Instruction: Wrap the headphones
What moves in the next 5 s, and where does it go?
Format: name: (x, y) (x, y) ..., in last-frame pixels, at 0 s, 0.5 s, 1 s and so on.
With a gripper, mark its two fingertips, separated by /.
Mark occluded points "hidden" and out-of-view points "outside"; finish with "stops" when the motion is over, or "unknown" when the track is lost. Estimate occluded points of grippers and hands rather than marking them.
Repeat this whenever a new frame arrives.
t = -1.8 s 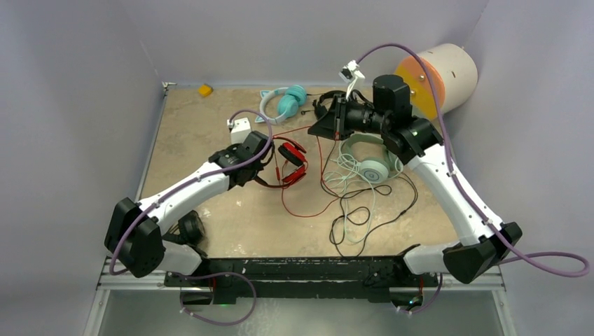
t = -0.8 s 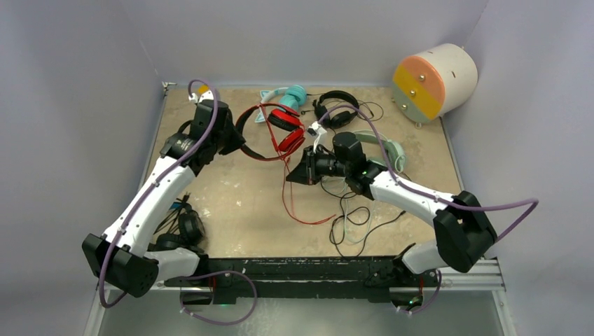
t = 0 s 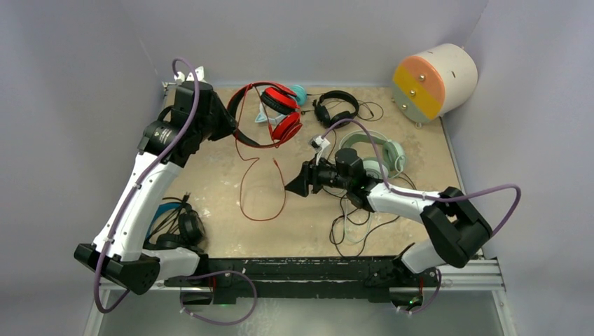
red headphones: (265, 115) (264, 119) (261, 119) (252, 120) (239, 117) (239, 113) (243, 109) (245, 109) (249, 111) (252, 112) (259, 114)
robot's left gripper: (235, 124)/(237, 123) (234, 127)/(236, 126) (231, 126)/(233, 125) (221, 128)/(224, 127) (198, 124)/(200, 123) (204, 122)/(206, 121) (211, 118)/(213, 117) (213, 118)/(215, 117) (217, 120)/(220, 120) (221, 120)/(224, 119) (225, 121)/(227, 120)
robot's right gripper: (285, 187)/(293, 180) (279, 193)/(293, 188) (282, 183)/(290, 180) (310, 174)/(310, 174) (369, 140)/(369, 140) (387, 138)/(390, 140) (326, 139)/(342, 141) (301, 168)/(319, 177) (285, 189)/(298, 179) (283, 201)/(292, 192) (289, 199)/(289, 199)

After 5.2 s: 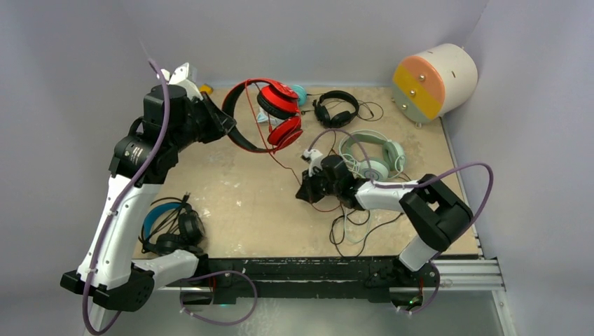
red headphones: (263, 115) (270, 142) (278, 177) (288, 187) (286, 177) (284, 167) (272, 144) (267, 136) (263, 140) (265, 145) (269, 150)
robot's left gripper: (233, 121)/(235, 120) (251, 144)/(253, 144) (251, 172)/(252, 172) (261, 178)/(263, 179) (258, 170)/(260, 171) (252, 166)/(255, 166) (242, 156)/(244, 155) (235, 145)/(237, 144) (230, 150)/(233, 149) (230, 148)/(232, 147) (241, 153)/(243, 152)
robot's right gripper: (296, 195)/(296, 195) (311, 166)/(311, 166) (320, 128)/(320, 128) (313, 126)/(313, 126) (302, 137)/(302, 137) (287, 173)/(287, 173) (279, 196)/(279, 196) (278, 200)/(278, 200) (278, 201)/(279, 200) (278, 206)/(279, 205) (286, 196)/(286, 196)

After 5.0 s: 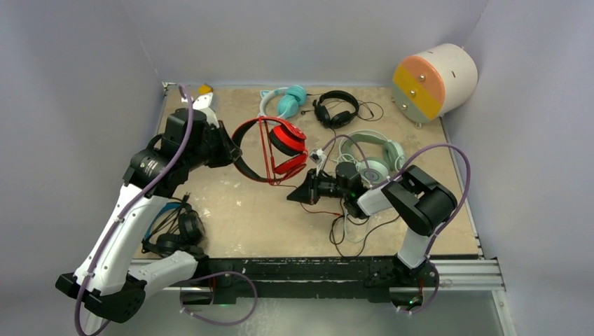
red headphones: (269, 150) (274, 179) (277, 189) (281, 191) (283, 187) (285, 184) (285, 182) (278, 187) (284, 183) (287, 178) (289, 173)
robot's left gripper: (240, 152)/(242, 152) (248, 174)/(250, 174) (251, 173)/(253, 174) (259, 168)/(261, 170) (259, 160)/(261, 162) (259, 157)/(261, 159) (259, 158)/(261, 160) (253, 162)/(255, 164) (259, 162)/(261, 163) (259, 166)/(262, 166) (256, 169)/(259, 169)
robot's right gripper: (287, 197)/(287, 197) (297, 172)/(297, 172) (297, 163)/(297, 163) (301, 171)/(301, 171) (304, 168)/(304, 168) (302, 163)/(302, 163) (302, 157)/(302, 157) (305, 158)/(305, 158) (303, 159)/(303, 159) (301, 158)/(301, 158) (291, 160)/(291, 159)

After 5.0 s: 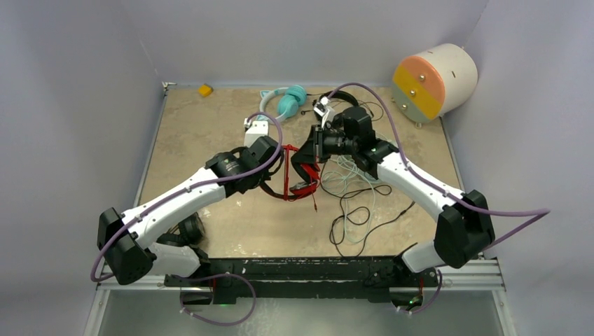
red headphones: (289, 173) (290, 172) (288, 170) (286, 167) (284, 162) (282, 157) (281, 152) stops
robot's left gripper: (256, 169)/(259, 169) (256, 169)/(259, 169) (256, 170)/(258, 170) (254, 167)/(256, 167) (254, 165)/(256, 164) (253, 163)/(255, 162) (256, 162)/(258, 161) (256, 158)/(258, 157) stops
robot's right gripper: (291, 159)/(291, 159) (282, 162)/(283, 162) (278, 168)/(279, 168) (276, 178)/(276, 178) (275, 186)/(276, 186) (279, 191)/(279, 191) (284, 189)/(285, 188) (282, 185)/(287, 182) (283, 180)/(287, 178) (290, 176)/(290, 176) (291, 184)/(293, 183)

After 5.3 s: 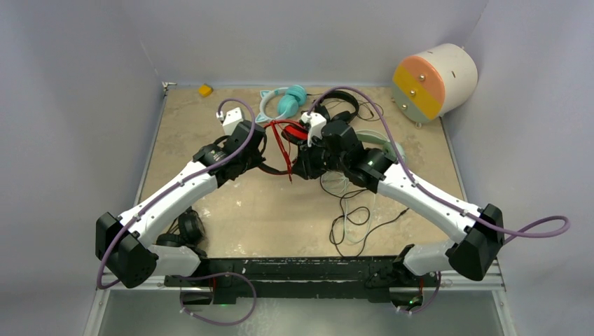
red headphones: (282, 148) (285, 150) (287, 152) (290, 154) (291, 157) (292, 160) (286, 156) (274, 149) (258, 156) (233, 172) (199, 174)
robot's left gripper: (254, 157)/(256, 156) (255, 156)/(257, 156) (255, 157)/(257, 156) (261, 163)/(263, 162) (267, 168)/(269, 167) (267, 169)/(269, 168) (262, 167)/(264, 166) (250, 160)/(252, 159) (231, 173)/(233, 172) (216, 197)/(217, 196) (186, 200)/(187, 197)
robot's right gripper: (292, 170)/(295, 168) (286, 158)/(291, 156) (288, 149)/(288, 149) (281, 153)/(281, 153) (280, 151)/(280, 151) (286, 163)/(286, 163) (284, 169)/(284, 169) (278, 175)/(281, 172) (280, 172)/(285, 167) (286, 176)/(291, 171) (290, 178)/(296, 173)

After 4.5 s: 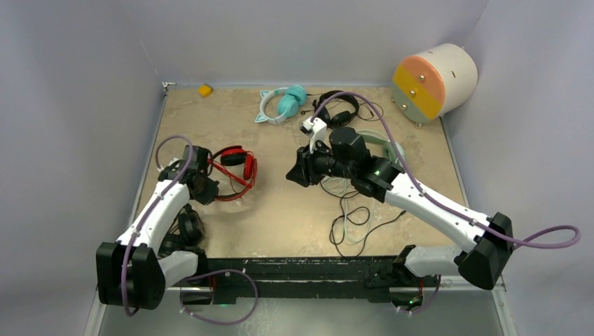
red headphones: (231, 174) (197, 174) (183, 174) (183, 174) (178, 174) (171, 173) (166, 173) stops
pale green headphones: (372, 156) (372, 156) (372, 156) (372, 156) (372, 156) (372, 156) (372, 156) (372, 156) (371, 154) (365, 143) (358, 131)
robot's left gripper: (214, 197)/(215, 196) (184, 200)/(185, 197) (165, 198)/(165, 177) (199, 170)/(209, 157) (229, 175)/(230, 174) (220, 172)/(226, 164) (254, 165)/(271, 159) (263, 170)/(282, 173) (247, 169)/(268, 169) (231, 174)/(254, 168) (227, 175)/(251, 169)
robot's right gripper: (287, 176)/(292, 171) (291, 178)/(296, 173) (292, 180)/(297, 175) (294, 179)/(301, 173) (298, 177)/(305, 172) (318, 165)/(327, 161) (344, 153)/(369, 156) (340, 135)/(358, 136) (335, 151)/(349, 149) (346, 157)/(348, 156) (354, 122)/(356, 122)

